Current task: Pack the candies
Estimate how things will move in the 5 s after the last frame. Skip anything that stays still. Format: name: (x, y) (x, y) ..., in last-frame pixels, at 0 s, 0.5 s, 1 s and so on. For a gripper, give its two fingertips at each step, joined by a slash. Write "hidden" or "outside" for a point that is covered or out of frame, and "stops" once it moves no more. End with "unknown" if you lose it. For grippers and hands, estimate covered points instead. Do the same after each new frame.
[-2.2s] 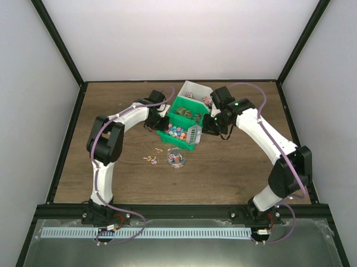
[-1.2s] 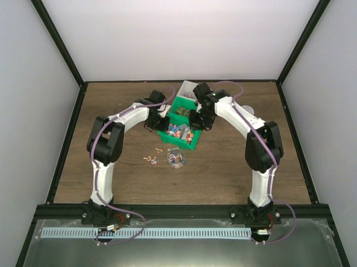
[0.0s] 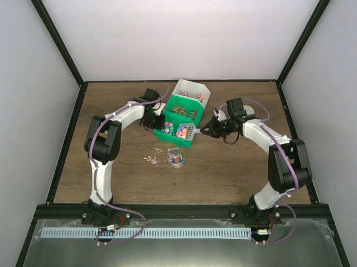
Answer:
grey slotted scoop: (192, 131) (198, 126) (200, 122) (197, 129) (196, 140) (193, 148) (193, 150) (194, 148) (192, 145) (192, 144) (206, 129)
scoopful of colourful star candies: (182, 132) (187, 125) (189, 120) (185, 127) (184, 138) (182, 147) (180, 152) (179, 154) (176, 157) stops
robot's right gripper: (201, 131)/(202, 131) (206, 129)/(207, 130) (213, 123)/(214, 124) (211, 132)/(211, 133) (211, 141)/(211, 142) (206, 150)/(207, 150) (205, 151)/(206, 151) (206, 145)/(207, 145) (203, 148)/(204, 147) (203, 145)/(204, 145) (211, 130)/(212, 130)

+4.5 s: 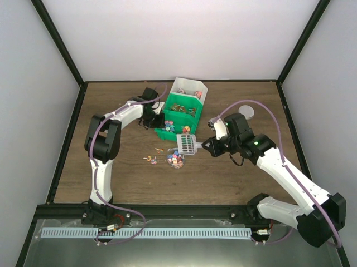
green and white candy bins: (181, 111) (182, 111) (182, 111) (182, 111) (182, 111) (182, 111) (182, 111) (180, 111) (181, 109) (183, 107) (191, 105)
grey slotted scoop: (192, 145) (207, 128) (218, 125) (219, 135) stops
robot's left gripper: (162, 126)/(164, 126) (162, 126)/(165, 126) (160, 124)/(167, 124) (145, 116)/(160, 117) (123, 111)/(143, 108) (125, 119)/(144, 115) (124, 121)/(144, 118) (122, 121)/(142, 119) (122, 122)/(142, 120) (122, 123)/(142, 121) (124, 125)/(143, 122)
robot's right gripper: (203, 145)/(204, 145) (213, 128)/(215, 128) (228, 129)/(229, 130) (226, 134)/(234, 143) (232, 128)/(245, 136) (197, 111)/(208, 109) (186, 115)/(195, 110) (180, 119)/(185, 116) (178, 116)/(180, 114) (176, 115)/(180, 113) (180, 111)/(184, 111)

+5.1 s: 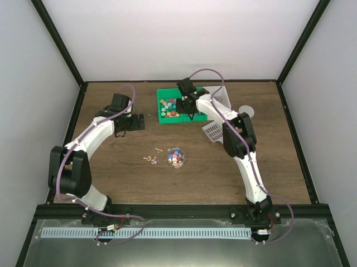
robot's left gripper: (125, 126)/(144, 123) (129, 133)/(147, 130) (142, 137)/(160, 136) (142, 138)/(160, 136) (143, 131)/(162, 130) stops
robot's right gripper: (180, 110)/(184, 110) (176, 113)/(184, 115) (177, 114)/(189, 116) (220, 92)/(236, 102) (235, 104)/(250, 114) (242, 107)/(256, 117) (241, 107)/(256, 117) (241, 106)/(256, 116) (241, 105)/(257, 113) (241, 106)/(256, 114) (239, 108)/(255, 115)

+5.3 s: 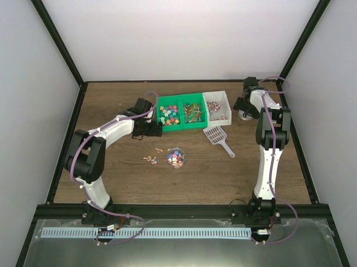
round silver lid: (246, 113) (247, 115) (242, 115) (227, 123) (201, 139) (190, 148) (183, 153) (178, 156) stops
robot's left gripper: (144, 132)/(162, 132) (145, 132)/(163, 132) (145, 135)/(163, 135) (145, 136)/(163, 137) (141, 143)/(159, 143) (134, 142)/(152, 140) (133, 150)/(151, 148) stops
robot's right gripper: (239, 110)/(254, 116) (240, 111)/(255, 117) (242, 110)/(258, 118) (222, 114)/(239, 120) (192, 135)/(210, 137) (181, 147)/(199, 146) (172, 153)/(191, 151) (168, 153)/(187, 150) (167, 157)/(186, 153) (166, 156)/(186, 152) (168, 152)/(188, 149)

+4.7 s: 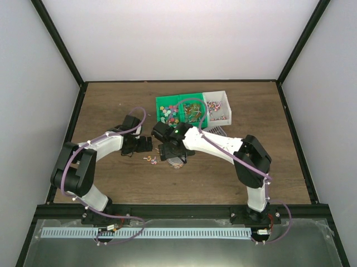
robot's right gripper: (166, 155)/(186, 151) (171, 151)/(186, 149) (173, 151)/(175, 151) (172, 154)/(174, 154) (173, 151)/(175, 151) (172, 144)/(174, 144) (172, 150)/(175, 149) (169, 146)/(172, 145) (171, 149)/(174, 149) (177, 148)/(181, 148) (176, 147)/(180, 147)

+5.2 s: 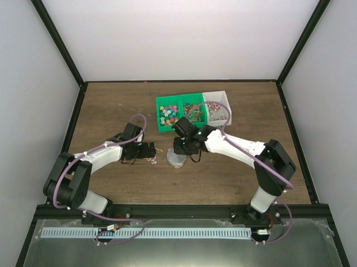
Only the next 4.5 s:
round silver lid: (176, 156) (176, 156) (176, 156) (176, 156) (176, 156) (178, 156) (181, 155) (184, 155) stops
clear candy jar: (176, 158) (176, 158) (176, 158) (176, 158) (176, 158) (178, 158) (181, 157) (184, 157) stops
robot's left gripper: (139, 154)/(156, 152) (139, 156)/(157, 154) (139, 161)/(157, 161) (148, 163)/(165, 169) (152, 164)/(170, 172) (161, 165)/(177, 175) (174, 159)/(189, 172) (175, 158)/(186, 171) (179, 156)/(190, 171) (181, 150)/(193, 165)
robot's right gripper: (178, 149)/(181, 149) (178, 146)/(181, 146) (189, 129)/(198, 132) (187, 125)/(198, 127) (197, 132)/(207, 134) (200, 136)/(209, 136) (194, 138)/(204, 137) (193, 140)/(198, 139) (191, 142)/(198, 141) (190, 141)/(198, 140)

